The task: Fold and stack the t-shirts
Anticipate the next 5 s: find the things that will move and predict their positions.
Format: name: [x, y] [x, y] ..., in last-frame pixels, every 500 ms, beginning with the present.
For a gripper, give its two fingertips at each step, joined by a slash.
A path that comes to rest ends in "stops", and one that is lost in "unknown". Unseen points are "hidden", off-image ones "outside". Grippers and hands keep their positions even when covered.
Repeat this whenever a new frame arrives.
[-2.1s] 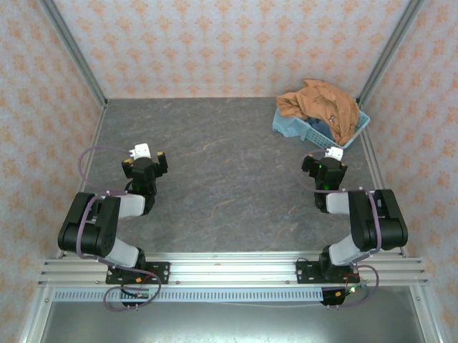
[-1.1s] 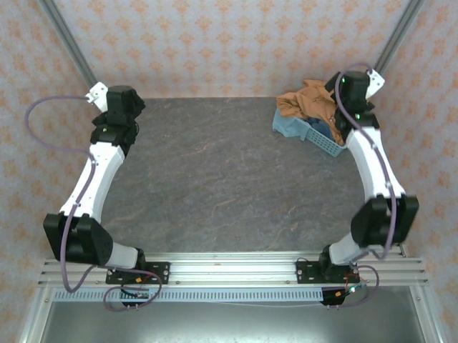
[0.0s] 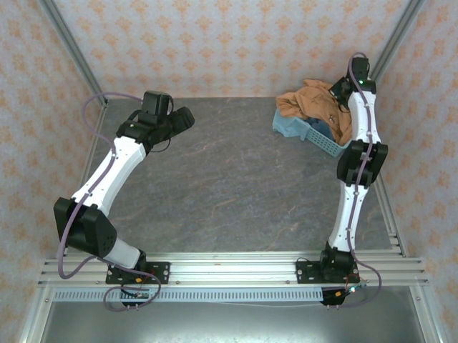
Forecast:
orange t-shirt with cartoon print: [323, 106] [275, 132] [227, 158] [208, 168] [208, 168] [217, 154] [231, 131] [239, 111] [212, 125] [188, 152] [188, 152]
robot's left gripper: [170, 127]/[188, 118] [166, 130]/[183, 121] [145, 139]/[165, 128] [165, 168]/[188, 161] [200, 194]/[219, 190] [206, 181]/[207, 181] [213, 123]/[213, 123] [228, 64]/[228, 64] [175, 104]/[177, 103] [132, 156]/[153, 151] [156, 206]/[172, 198]
robot's right gripper: [338, 95]/[338, 95] [338, 11]/[338, 11] [196, 96]/[204, 98] [231, 131]/[246, 137] [254, 153]/[267, 159] [247, 159]/[248, 160] [261, 115]/[261, 115] [307, 57]/[307, 57] [205, 162]/[205, 162] [192, 179]/[205, 180] [239, 149]/[252, 155]

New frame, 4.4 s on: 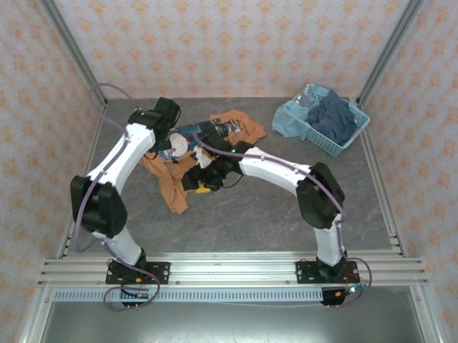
orange t-shirt with cartoon print: [188, 152] [188, 152] [188, 152] [187, 153] [183, 156] [180, 160] [180, 160] [180, 160] [181, 161] [193, 165] [203, 169]
robot's left gripper: [136, 148]/[157, 144] [152, 206]/[170, 197] [171, 206]/[180, 200] [171, 205]/[175, 202] [162, 199]/[162, 199] [139, 210]/[139, 210] [137, 210]/[137, 210] [137, 209]/[137, 209] [138, 207]/[138, 207] [142, 205]/[142, 205] [146, 208]/[146, 208]
robot's right gripper: [184, 190]/[197, 191] [236, 150]/[248, 155] [241, 153]/[252, 159] [241, 153]/[252, 159] [241, 152]/[252, 158] [250, 150]/[262, 155] [255, 152]/[263, 156] [257, 148]/[262, 150] [262, 150]/[262, 150] [280, 159]/[280, 159] [296, 179]/[301, 183]

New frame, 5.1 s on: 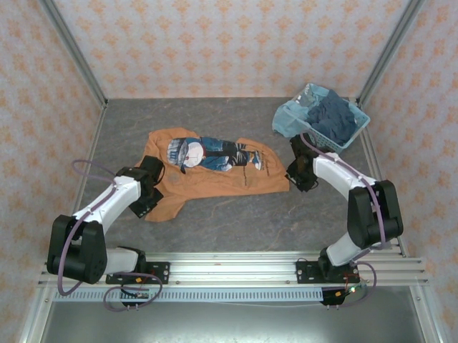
orange t-shirt with cartoon print: [205, 169] [205, 169] [205, 170] [209, 171] [210, 171] [213, 153] [208, 132] [201, 100] [195, 66] [197, 96] [201, 142]
robot's left gripper: [146, 208]/[146, 208] [147, 208]/[147, 208] [148, 210]/[148, 210] [147, 227]/[161, 216] [161, 226]/[172, 219] [164, 161]/[164, 161] [108, 113]/[108, 113] [112, 55]/[112, 55] [108, 26]/[108, 25] [139, 126]/[139, 126] [162, 218]/[162, 218]
robot's right gripper: [292, 180]/[298, 185] [284, 185]/[289, 193] [287, 192]/[287, 192] [296, 188]/[296, 188] [296, 183]/[296, 183] [292, 141]/[292, 141] [311, 91]/[311, 91] [286, 59]/[286, 59] [284, 20]/[284, 20] [287, 89]/[287, 89] [287, 174]/[287, 174]

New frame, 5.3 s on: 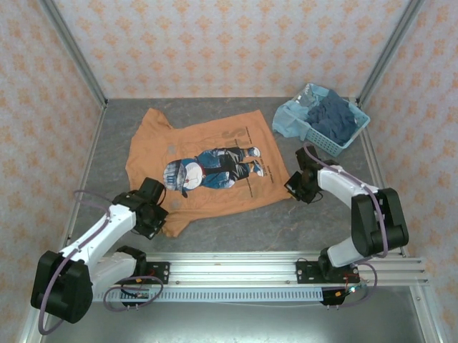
robot's left gripper: [159, 226]/[159, 226] [153, 237]/[153, 237] [153, 208]/[153, 208] [150, 194]/[150, 194] [146, 181]/[146, 181] [146, 177]/[146, 177] [145, 174]/[146, 174] [130, 190]/[144, 183] [136, 199]/[144, 195] [141, 197]/[141, 197] [130, 189]/[138, 186]
robot's right gripper: [293, 194]/[293, 194] [297, 208]/[297, 208] [295, 192]/[295, 192] [290, 178]/[290, 178] [285, 167]/[285, 167] [281, 163]/[281, 163] [278, 159]/[279, 160] [282, 157]/[292, 165] [274, 175]/[285, 182] [275, 179]/[284, 186] [276, 180]/[284, 186]

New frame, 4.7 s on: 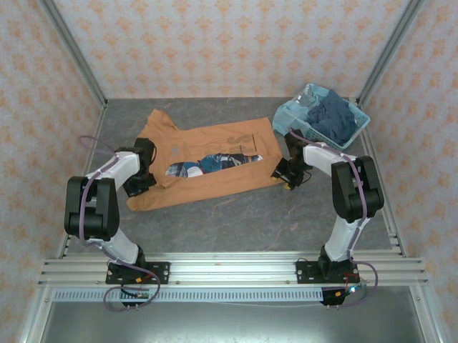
orange t-shirt with cartoon print: [205, 161] [204, 161] [204, 161] [205, 161] [218, 159] [223, 157] stops
robot's left gripper: [138, 193]/[138, 193] [121, 192]/[133, 188] [124, 197]/[128, 194] [126, 197]/[130, 194] [140, 186]/[144, 183] [138, 193]/[145, 187] [148, 199]/[150, 196] [134, 199]/[134, 199] [145, 186]/[149, 182] [179, 181]/[185, 175] [185, 173]/[187, 171]
robot's right gripper: [275, 180]/[284, 185] [276, 179]/[286, 185] [271, 163]/[279, 167] [266, 161]/[273, 165] [286, 165]/[293, 169] stops

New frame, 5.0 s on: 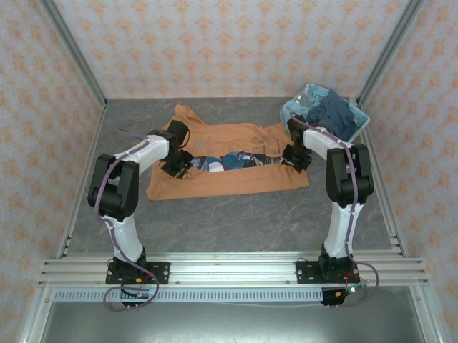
robot's left gripper: [184, 174]/[187, 171] [192, 163]/[192, 163] [198, 156]/[198, 156] [181, 146]/[189, 142] [173, 157]/[181, 155] [174, 156]/[174, 156] [171, 141]/[171, 141] [165, 144]/[174, 143] [187, 148]/[195, 147] [190, 153]/[195, 152] [193, 155]/[197, 154]

